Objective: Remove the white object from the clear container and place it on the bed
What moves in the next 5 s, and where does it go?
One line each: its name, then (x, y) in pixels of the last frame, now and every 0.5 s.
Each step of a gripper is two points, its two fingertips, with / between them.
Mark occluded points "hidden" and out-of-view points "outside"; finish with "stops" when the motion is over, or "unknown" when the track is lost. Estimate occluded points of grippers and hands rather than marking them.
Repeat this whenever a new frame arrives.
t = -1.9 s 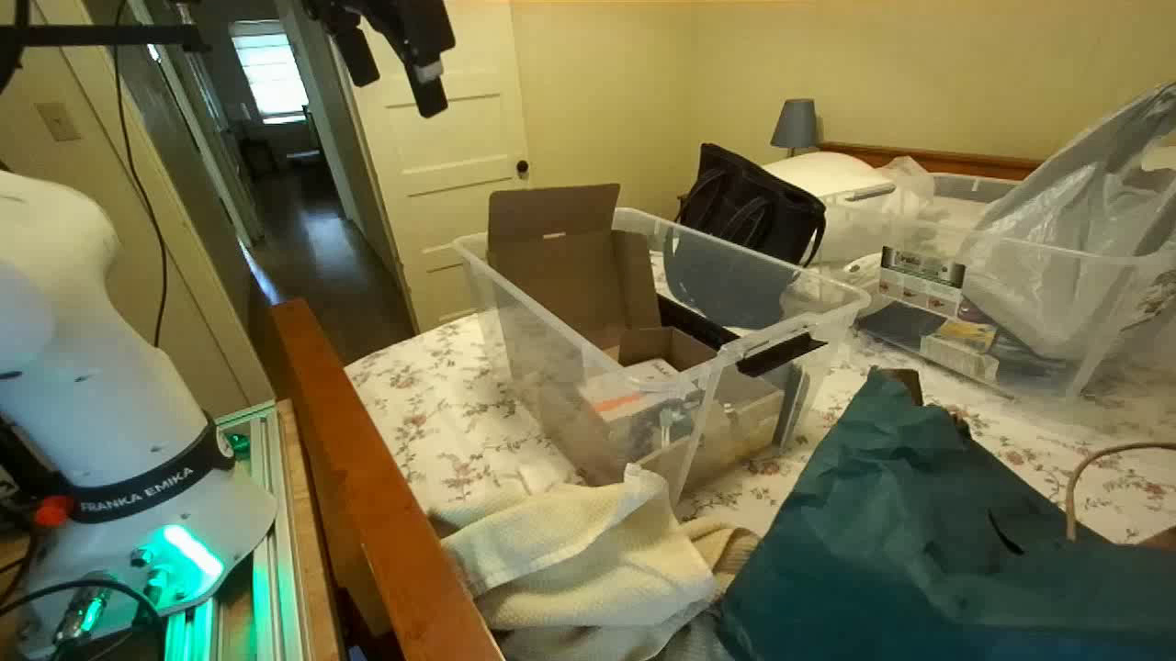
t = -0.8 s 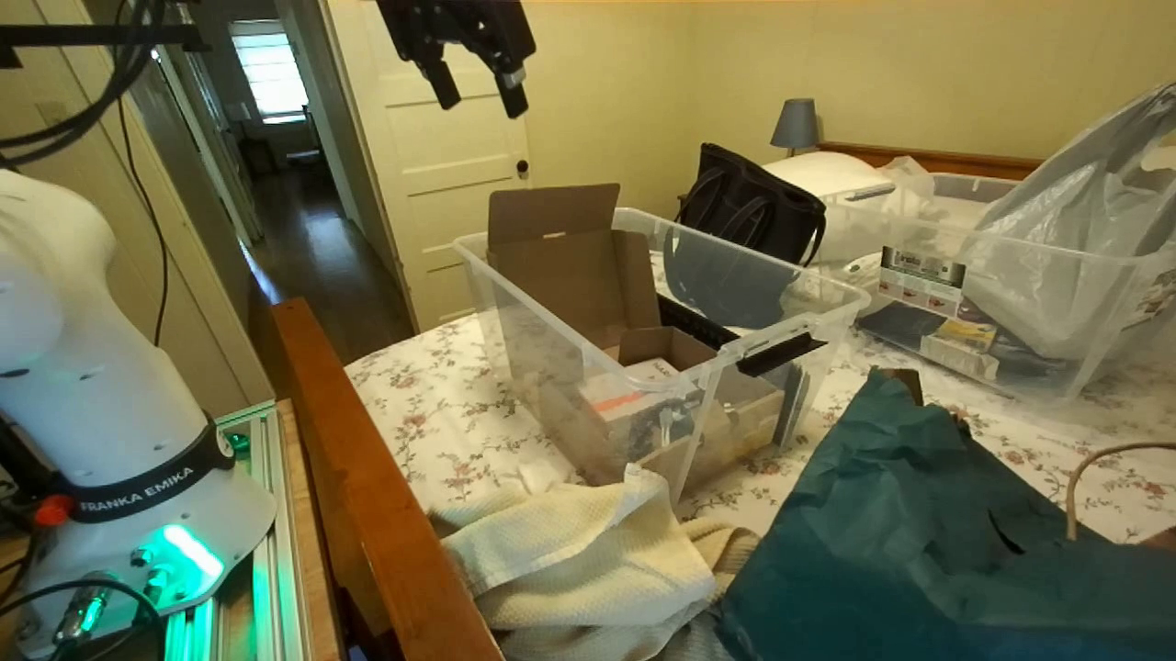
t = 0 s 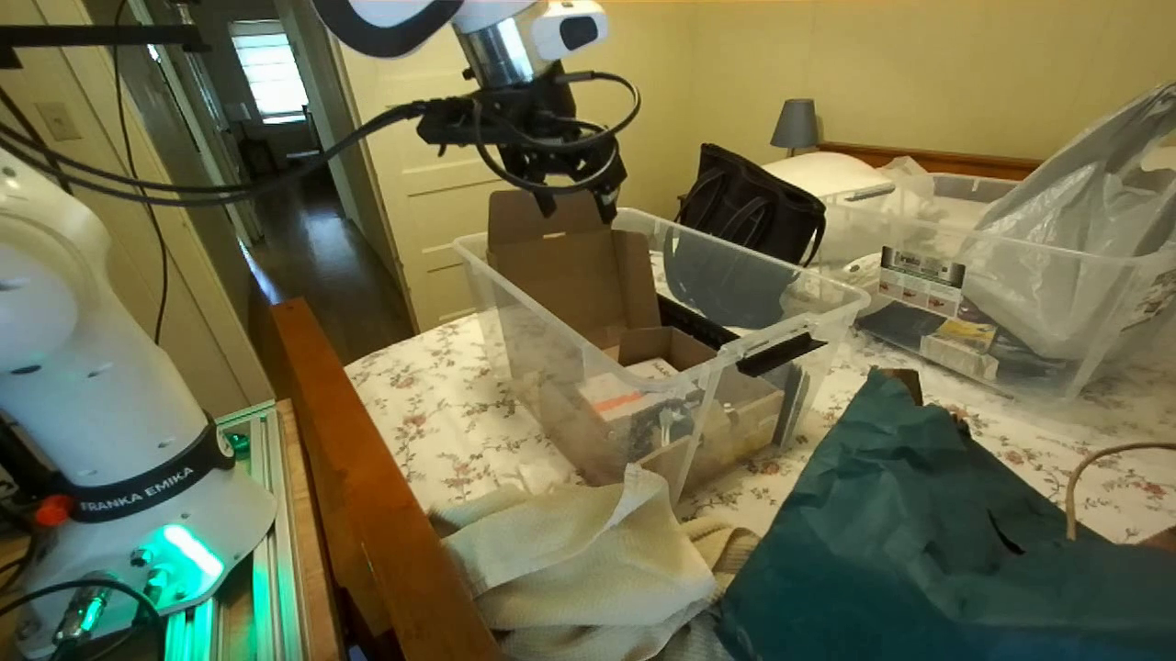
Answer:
gripper: (610, 218)/(555, 213) (615, 271)/(563, 264) (632, 307)/(580, 299) (648, 327)/(595, 318) (645, 338)/(593, 328) (653, 376)/(602, 368) (675, 393)/(624, 388) (698, 404)/(646, 403) (702, 412)/(663, 414) (691, 424)/(674, 425) (685, 425)/(675, 426)

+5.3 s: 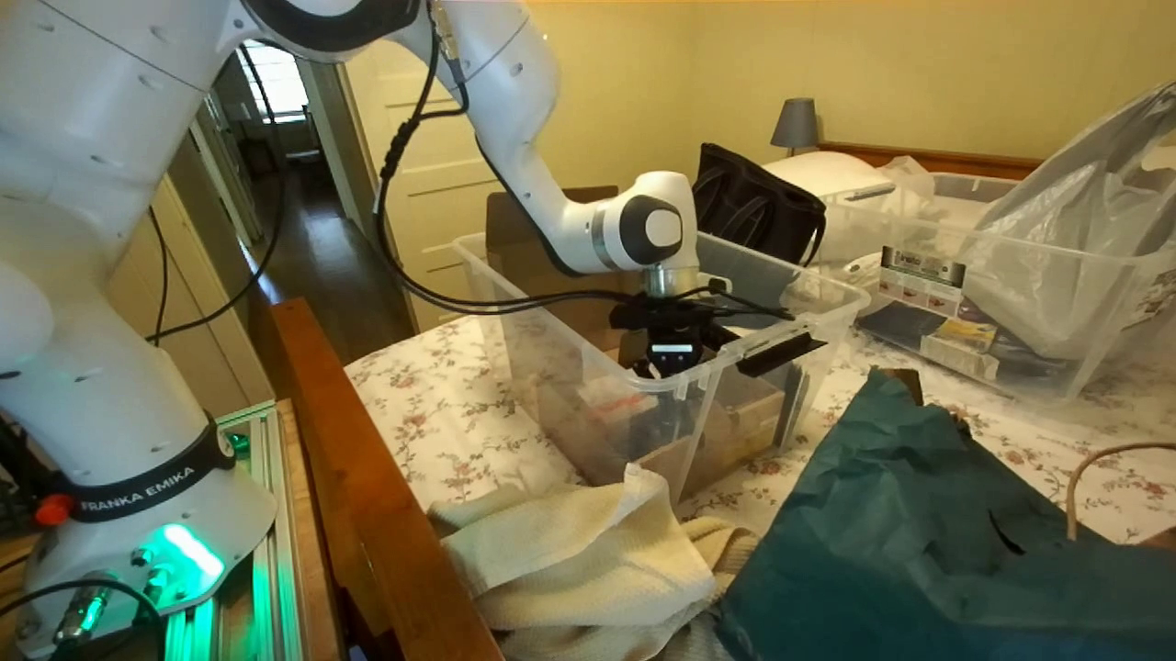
small white plastic utensil: (665, 428) (653, 421) (637, 381) (629, 346) (627, 305) (635, 274) (676, 227) (719, 180) (729, 176) (750, 183) (765, 188)
gripper: (686, 422)/(675, 422) (673, 395)/(662, 394) (654, 350)/(644, 349) (653, 310)/(644, 307) (653, 263)/(644, 260) (664, 240)/(656, 235) (700, 183)/(693, 177) (746, 139)/(740, 133) (755, 138)/(749, 132) (774, 146)/(768, 140) (789, 148)/(781, 143)

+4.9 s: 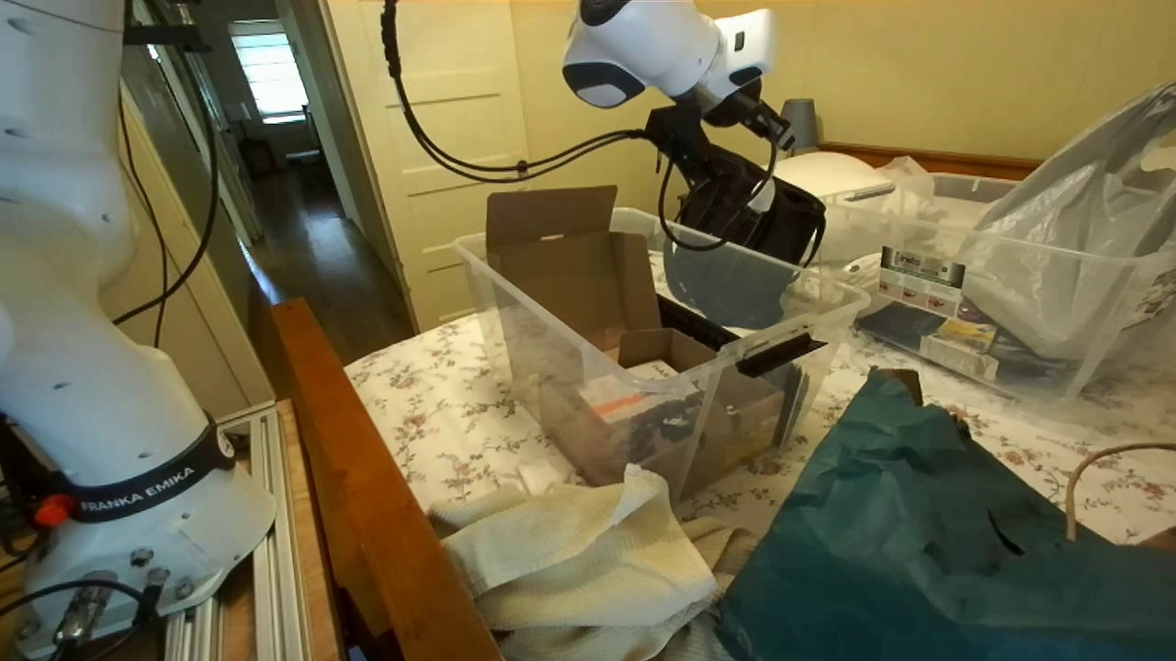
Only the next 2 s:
gripper: (789, 144)/(781, 139) (788, 168)/(779, 164) (806, 174)/(776, 160) (824, 190)/(782, 171) (795, 218)/(751, 194)

